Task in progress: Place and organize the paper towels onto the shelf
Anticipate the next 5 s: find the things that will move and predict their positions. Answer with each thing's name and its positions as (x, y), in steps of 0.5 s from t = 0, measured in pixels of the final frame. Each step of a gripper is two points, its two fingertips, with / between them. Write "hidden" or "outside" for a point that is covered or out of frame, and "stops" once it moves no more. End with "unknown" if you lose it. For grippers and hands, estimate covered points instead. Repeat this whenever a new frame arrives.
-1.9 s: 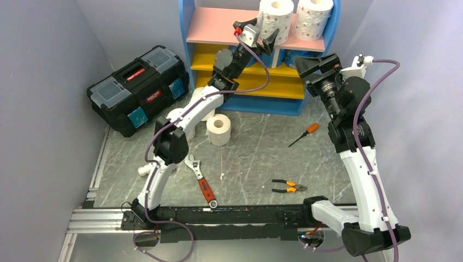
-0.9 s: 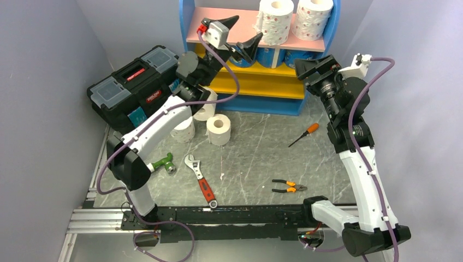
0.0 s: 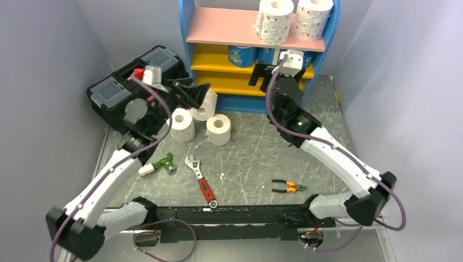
red-dotted paper roll: (273, 30) (273, 30) (273, 30) (274, 29) (275, 27) (278, 24) stops
robot's left gripper: (193, 79)/(209, 84) (176, 114)/(193, 116) (174, 128)/(191, 131) (173, 136)/(190, 139) (174, 137)/(191, 140) (176, 138)/(194, 141) (177, 139)/(195, 141) (178, 139)/(196, 142) (173, 140)/(191, 142) (162, 146)/(181, 141) (168, 148)/(186, 143)
robot's right gripper: (257, 65)/(284, 69) (256, 47)/(282, 55) (262, 42)/(287, 51) (268, 37)/(294, 46) (268, 34)/(292, 43) (272, 25)/(296, 35) (273, 23)/(296, 33) (265, 27)/(290, 35) (225, 57)/(252, 59) (229, 129)/(250, 129) (232, 123)/(249, 128)

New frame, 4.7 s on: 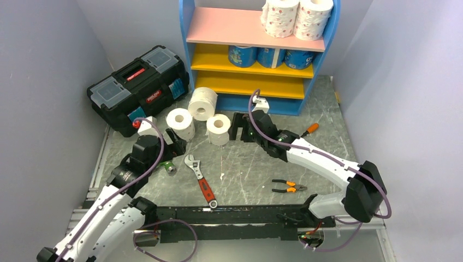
plain white paper roll: (218, 130) (218, 130) (218, 130) (225, 128) (242, 123) (260, 119) (282, 108) (287, 97) (287, 93) (288, 90) (289, 89)
plain white paper roll: (203, 103) (203, 103) (203, 103) (205, 106) (210, 111) (215, 117) (214, 117) stops
robot's left gripper: (166, 147)/(185, 141) (168, 151)/(186, 146) (169, 155)/(186, 151) (170, 156)/(188, 152) (172, 158)/(189, 154) (175, 159)/(191, 154) (178, 158)/(194, 153) (182, 158)/(197, 153) (192, 148)/(206, 143) (218, 124)/(234, 123) (241, 103)/(256, 108)
robot's right gripper: (230, 130)/(249, 131) (223, 122)/(240, 126) (220, 126)/(235, 130) (220, 124)/(234, 128) (228, 126)/(230, 127) (264, 117)/(268, 120) (296, 104)/(298, 109) (295, 98)/(297, 102) (296, 91)/(298, 96) (297, 89)/(299, 93) (297, 84)/(300, 93)

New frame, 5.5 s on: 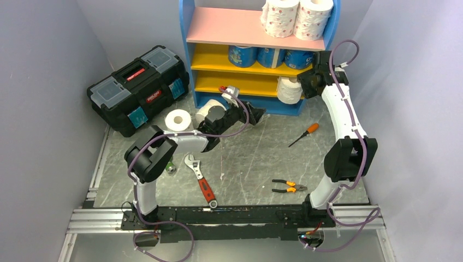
plain white paper roll: (290, 89) (290, 89) (290, 89) (291, 89) (291, 89) (291, 89) (291, 88) (291, 85) (292, 82) stops
robot's left gripper: (251, 103)/(265, 109) (245, 113)/(259, 119) (241, 112)/(255, 119) (216, 124)/(232, 129) (189, 140)/(204, 142) (171, 154)/(187, 154) stops
robot's right gripper: (299, 81)/(303, 92) (295, 83)/(300, 94) (300, 73)/(307, 90) (301, 101)/(313, 112) (289, 103)/(306, 107) (290, 100)/(306, 104) (289, 98)/(301, 102) (288, 92)/(299, 97) (288, 90)/(300, 96) (288, 87)/(299, 94) (288, 85)/(299, 92)

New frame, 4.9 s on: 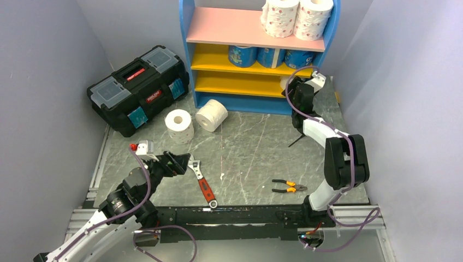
robot's left gripper: (172, 154)/(189, 153) (173, 153)/(190, 153) (171, 156)/(189, 155) (164, 160)/(181, 156) (163, 153)/(183, 147) (156, 148)/(174, 137) (184, 136)/(197, 130) (202, 133)/(213, 126) (204, 127)/(214, 118) (206, 121)/(216, 113) (203, 123)/(215, 114)
robot's right gripper: (288, 86)/(299, 92) (288, 85)/(300, 92) (278, 86)/(294, 95) (253, 138)/(267, 146) (246, 145)/(264, 148) (248, 154)/(265, 158) (248, 151)/(263, 155) (253, 149)/(269, 152) (257, 150)/(273, 153) stops

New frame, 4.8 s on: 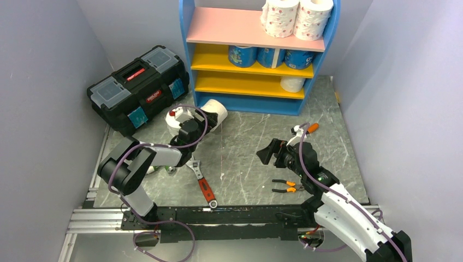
plain white paper roll: (211, 115) (212, 115) (213, 116) (214, 120) (225, 128) (232, 144) (238, 153) stops
robot's left gripper: (204, 122)/(216, 113) (204, 120)/(216, 112) (207, 120)/(214, 116) (207, 122)/(213, 120) (216, 125)/(224, 126) (227, 147)/(234, 153) (235, 154)/(243, 165) (231, 143)/(247, 161) (187, 151)/(207, 153) (186, 160)/(206, 161) (184, 164)/(203, 165)
robot's right gripper: (258, 152)/(274, 154) (258, 152)/(275, 154) (259, 152)/(276, 154) (260, 152)/(276, 154) (264, 150)/(282, 152) (269, 146)/(288, 149) (273, 148)/(292, 151) (272, 145)/(290, 151) (264, 143)/(282, 150) (253, 142)/(272, 141) (231, 158)/(244, 147)

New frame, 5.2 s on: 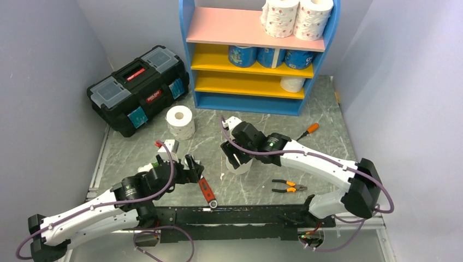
plain white paper roll: (239, 156) (239, 156) (239, 156) (239, 153) (247, 126) (258, 98) (260, 91) stops
robot's left gripper: (183, 165)/(203, 166) (183, 167)/(203, 168) (184, 168)/(203, 169) (184, 169)/(203, 170) (185, 169)/(204, 170) (185, 170)/(204, 171) (188, 167)/(208, 170) (204, 150)/(224, 154) (222, 128)/(240, 133) (244, 106)/(259, 117) (250, 97)/(266, 107)
robot's right gripper: (230, 161)/(243, 151) (227, 159)/(238, 150) (226, 160)/(236, 152) (229, 158)/(235, 154) (238, 122)/(245, 119) (248, 97)/(255, 95) (251, 86)/(258, 85) (254, 85)/(261, 83) stops

